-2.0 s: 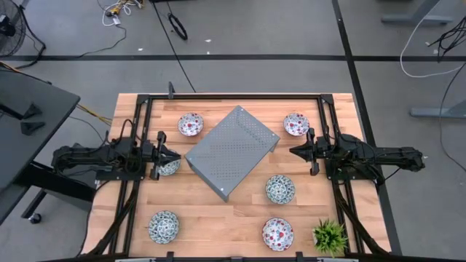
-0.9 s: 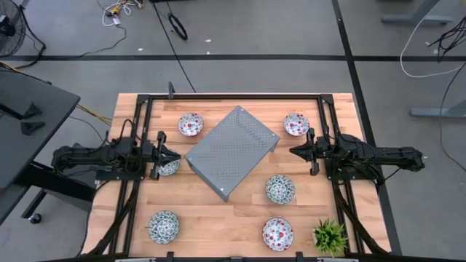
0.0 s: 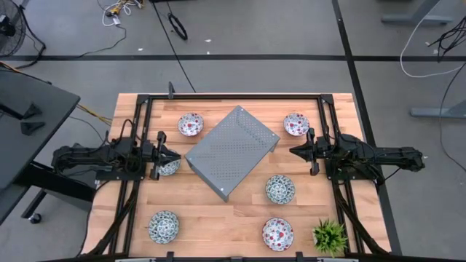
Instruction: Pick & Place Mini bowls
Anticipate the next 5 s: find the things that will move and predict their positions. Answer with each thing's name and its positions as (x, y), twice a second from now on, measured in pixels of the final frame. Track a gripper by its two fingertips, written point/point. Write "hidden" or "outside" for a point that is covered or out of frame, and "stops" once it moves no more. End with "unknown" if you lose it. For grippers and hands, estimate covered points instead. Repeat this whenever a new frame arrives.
robot's right gripper: (290, 151)/(290, 150) (290, 151)/(290, 150) (290, 151)/(290, 150) (300, 141)/(299, 140) (325, 130)/(324, 129) (349, 118)/(349, 118) (386, 101)/(386, 101) (407, 76)/(407, 76) (399, 59)/(399, 59) (388, 64)/(388, 64) (375, 76)/(375, 76)

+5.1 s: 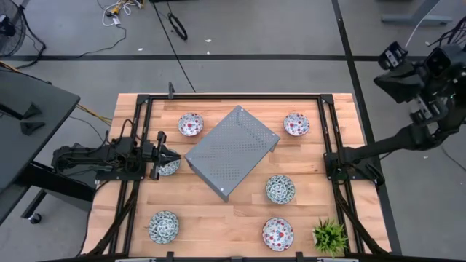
robot's right gripper: (374, 82)/(374, 82) (353, 102)/(353, 102) (332, 127)/(332, 127) (331, 156)/(331, 156) (338, 182)/(338, 182) (312, 182)/(312, 182) (295, 192)/(295, 192) (284, 188)/(284, 188) (278, 189)/(278, 189) (272, 190)/(272, 190) (272, 193)/(272, 193)

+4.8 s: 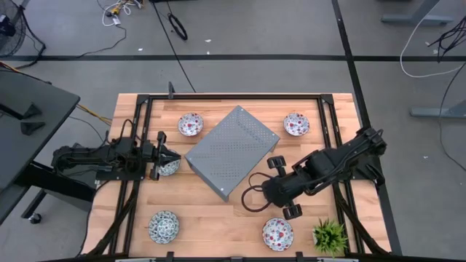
robot's right gripper: (271, 191)/(271, 191) (273, 203)/(273, 203) (272, 226)/(272, 226) (275, 237)/(275, 237) (274, 234)/(274, 234) (271, 226)/(269, 224) (272, 227)/(265, 221) (271, 227)/(265, 220) (270, 226)/(265, 220) (269, 224)/(267, 221) (272, 222)/(269, 219)

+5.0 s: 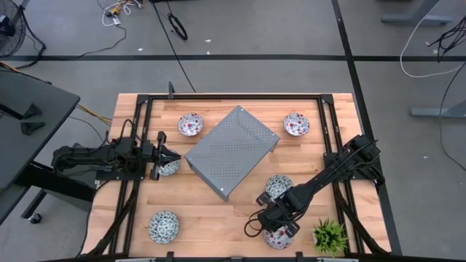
white mini bowl with red floral pattern: (279, 233) (282, 232) (280, 231) (274, 231) (258, 213) (238, 183) (223, 159) (216, 159) (219, 159) stops
robot's right gripper: (272, 222)/(269, 219) (272, 223)/(270, 221) (272, 222)/(272, 221) (270, 218)/(270, 218) (255, 202)/(255, 202) (238, 166)/(238, 166) (228, 148)/(228, 148) (224, 152)/(224, 152) (229, 151)/(229, 151) stops

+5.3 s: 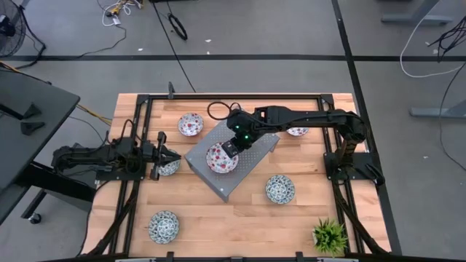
robot's right gripper: (231, 150)/(231, 150) (230, 151)/(233, 150) (230, 150)/(234, 147) (235, 155)/(238, 151) (241, 169)/(243, 165) (255, 173)/(256, 168) (278, 163)/(280, 160) (287, 144)/(290, 140) (290, 135)/(293, 132) (291, 139)/(294, 136) (293, 160)/(296, 156)

